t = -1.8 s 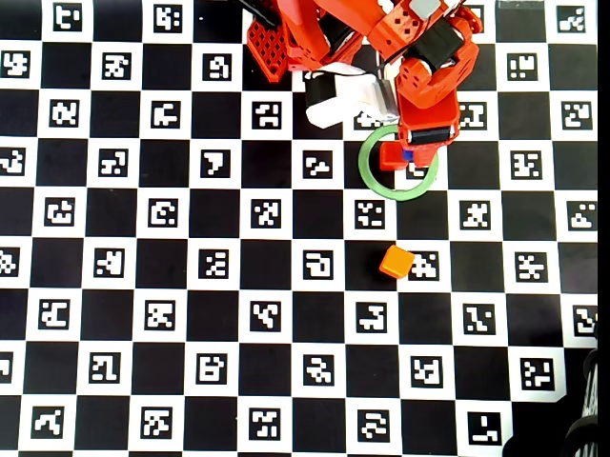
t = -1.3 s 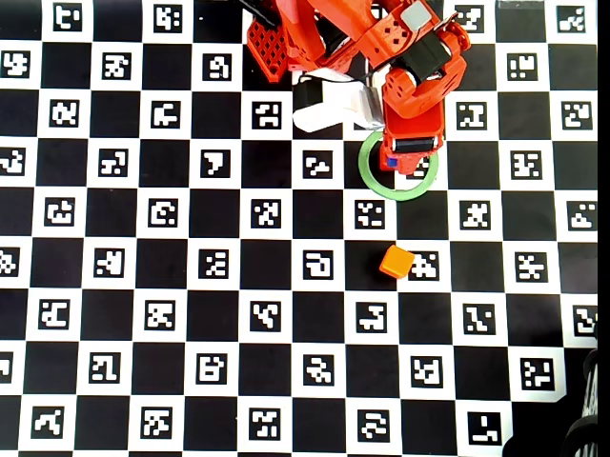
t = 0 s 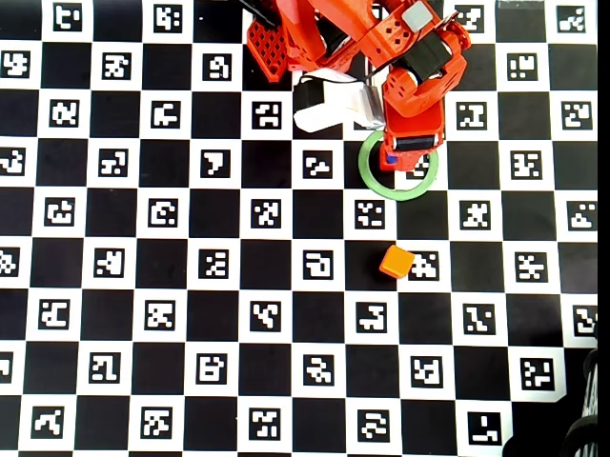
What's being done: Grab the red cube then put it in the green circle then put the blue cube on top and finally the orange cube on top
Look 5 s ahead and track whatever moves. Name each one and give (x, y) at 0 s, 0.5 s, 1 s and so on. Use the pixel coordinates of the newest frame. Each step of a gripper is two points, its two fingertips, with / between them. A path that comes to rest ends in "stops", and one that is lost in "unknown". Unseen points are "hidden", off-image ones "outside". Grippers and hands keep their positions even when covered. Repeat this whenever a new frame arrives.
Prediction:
red robot gripper: (404, 170)/(400, 141) (404, 170)/(401, 141) (403, 170)/(399, 141) (403, 171)/(399, 141) (402, 172)/(398, 142) (403, 172)/(398, 141) (405, 174)/(400, 139) (412, 185)/(406, 134) (416, 179)/(408, 129) (399, 186)/(400, 134) (396, 218)/(401, 165)

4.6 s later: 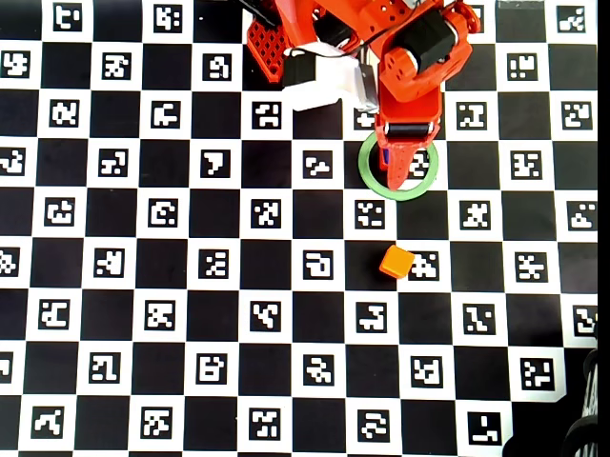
red robot gripper: (394, 189)/(396, 137) (397, 226)/(402, 172) (412, 253)/(415, 201) (411, 288)/(412, 233) (405, 298)/(406, 242) (399, 301)/(402, 245) (394, 303)/(399, 247) (388, 302)/(399, 247) (383, 300)/(400, 247) stops

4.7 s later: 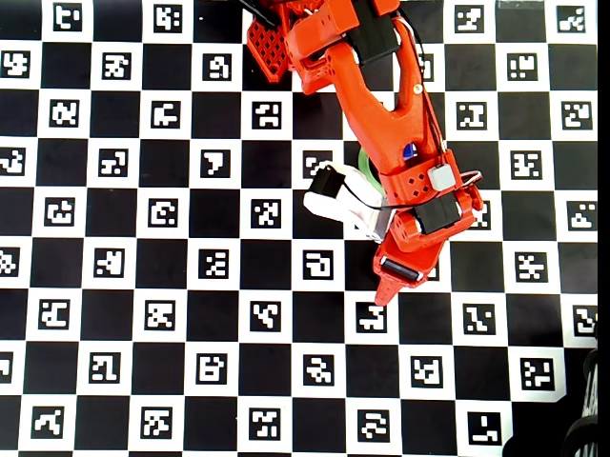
red robot gripper: (380, 305)/(401, 250) (383, 295)/(401, 250) (386, 286)/(400, 250) (388, 266)/(398, 237) (385, 233)/(395, 204) (389, 207)/(395, 177) (403, 185)/(404, 155) (412, 169)/(410, 139) (405, 172)/(403, 142) (410, 168)/(407, 137) (407, 167)/(405, 136)

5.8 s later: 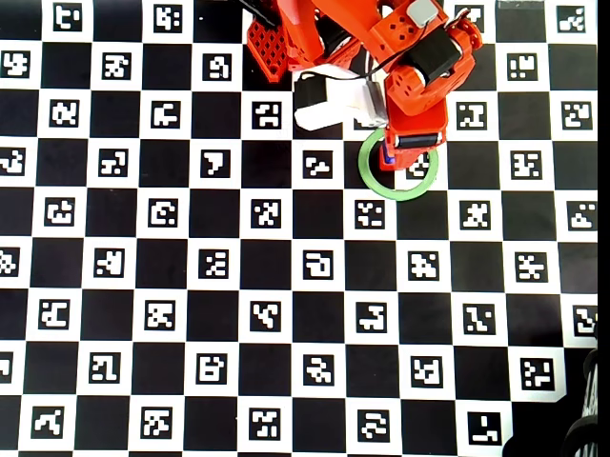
red robot gripper: (403, 167)/(401, 135) (403, 166)/(401, 134) (403, 165)/(400, 133) (404, 166)/(400, 133) (405, 168)/(401, 134) (404, 168)/(400, 134) (404, 168)/(400, 134) (404, 169)/(400, 134) (405, 172)/(401, 133) (406, 185)/(401, 132) (411, 197)/(404, 130)

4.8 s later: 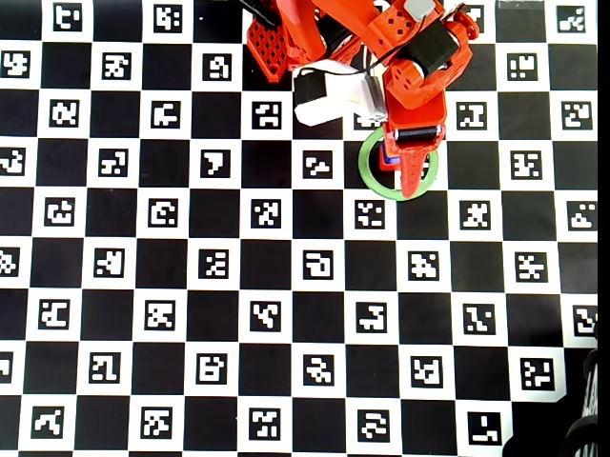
red robot gripper: (408, 196)/(403, 131) (413, 195)/(403, 128) (395, 182)/(384, 131) (350, 177)/(343, 159) (317, 192)/(311, 187) (308, 201)/(301, 200) (310, 207)/(302, 206) (312, 199)/(303, 199) (308, 182)/(299, 182) (306, 177)/(297, 177) (304, 171)/(295, 171)

